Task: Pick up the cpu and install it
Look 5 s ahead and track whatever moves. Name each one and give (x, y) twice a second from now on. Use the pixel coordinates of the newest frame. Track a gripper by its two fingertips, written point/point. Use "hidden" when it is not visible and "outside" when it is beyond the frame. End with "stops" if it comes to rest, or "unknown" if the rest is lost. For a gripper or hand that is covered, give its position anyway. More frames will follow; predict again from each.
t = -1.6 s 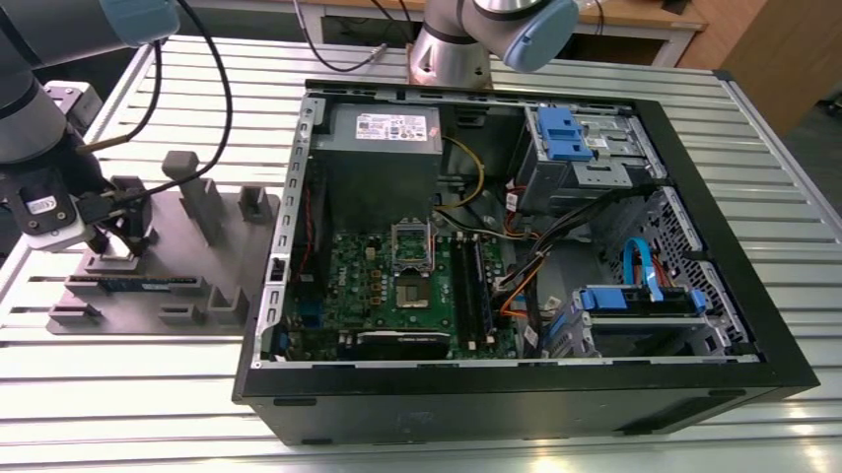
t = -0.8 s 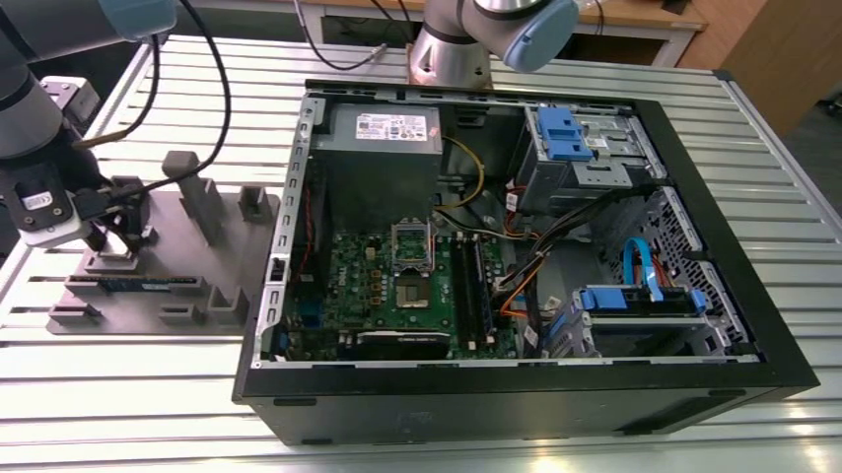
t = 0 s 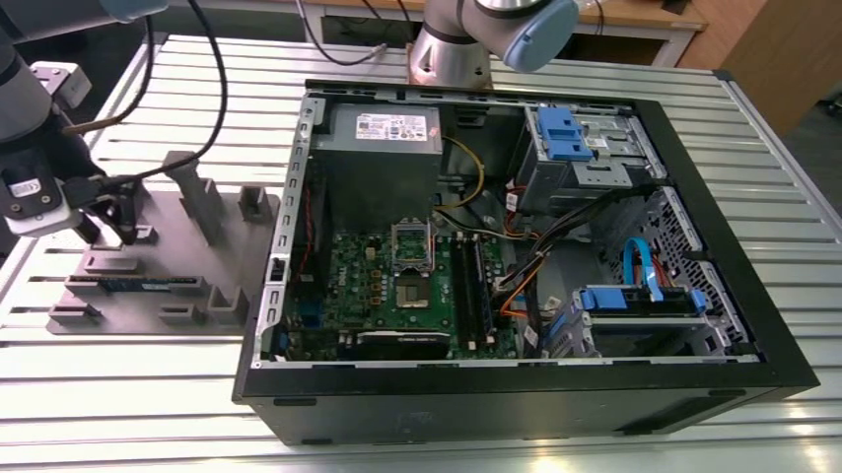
silver square CPU chip: (108, 234) (105, 231) (104, 230) (104, 230) (104, 230) (100, 227) (93, 220) (87, 213) (81, 205) (75, 198) (69, 191)
gripper: (137, 250)/(105, 250) (135, 247)/(101, 246) (134, 246)/(101, 246) (134, 246)/(101, 246) (134, 246)/(101, 246) (131, 242)/(97, 242) (125, 236)/(91, 235) (119, 228)/(84, 228) (113, 221)/(77, 221) (107, 214)/(70, 213) (101, 207)/(63, 206)

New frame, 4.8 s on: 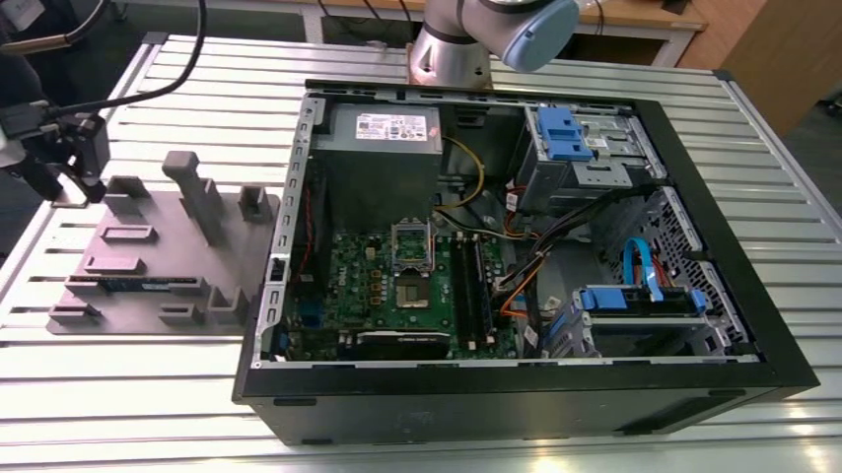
silver square CPU chip: (71, 193) (66, 188) (61, 182) (56, 176) (51, 171) (47, 166) (43, 162) (40, 158) (37, 155) stops
gripper: (103, 209)/(65, 209) (98, 204)/(60, 203) (94, 199)/(56, 198) (90, 193)/(50, 193) (85, 187)/(45, 187) (79, 181)/(39, 180) (74, 175)/(33, 174) (73, 174)/(32, 173) stops

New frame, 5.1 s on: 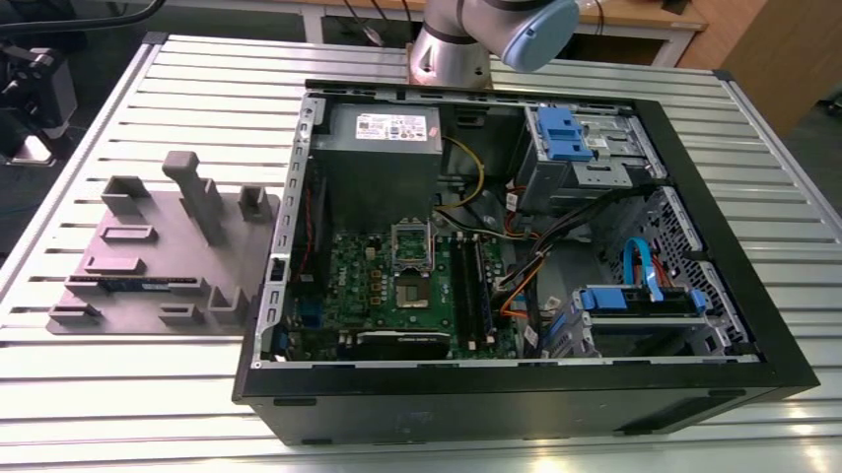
silver square CPU chip: (34, 151) (29, 144) (21, 136) (16, 129) (11, 124) (5, 117) (2, 113) (1, 112) (1, 112) hidden hidden
gripper: (69, 168)/(26, 167) (64, 163)/(21, 162) (56, 153)/(12, 152) (51, 148)/(7, 147) (47, 142)/(2, 141) (41, 136)/outside (37, 131)/outside (37, 130)/outside (36, 130)/outside (31, 123)/outside (24, 115)/outside

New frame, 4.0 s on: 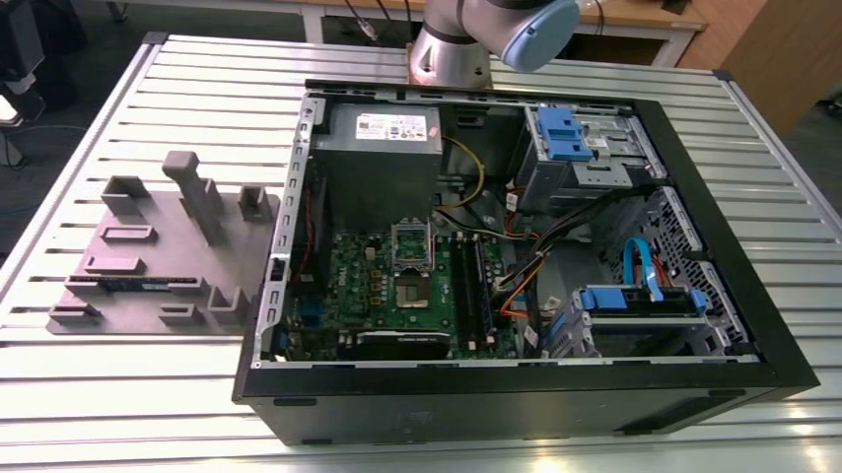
gripper: (36, 130)/outside (31, 123)/outside (24, 115)/outside (17, 106)/outside (12, 101)/outside (12, 100)/outside (13, 100)/outside stops

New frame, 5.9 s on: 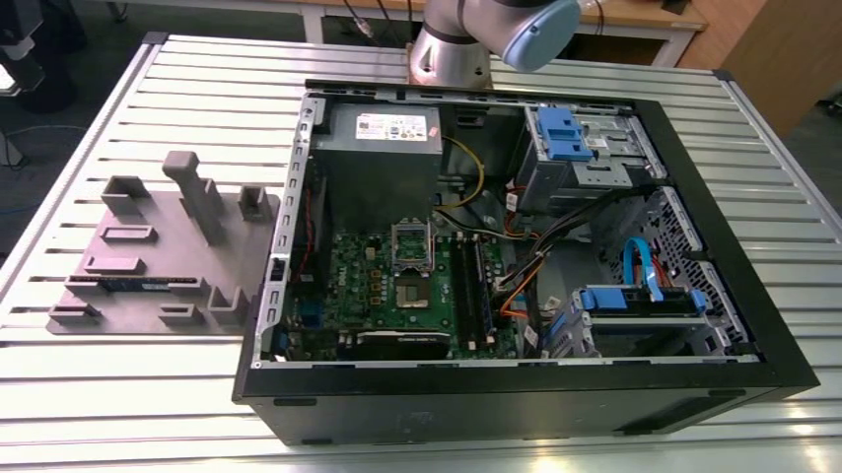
silver square CPU chip: (1, 79) (9, 79) (21, 79) (35, 80) (49, 81) (64, 81) (79, 82) (94, 83) (108, 84) (124, 85) (137, 85)
gripper: (35, 101)/outside (46, 101)/outside (60, 101)/(11, 100) (73, 101)/(24, 100) (88, 101)/(39, 100) (102, 101)/(53, 100) (116, 102)/(67, 100) (130, 102)/(82, 101) (144, 102)/(96, 101) (159, 102)/(111, 101) (173, 102)/(125, 101)

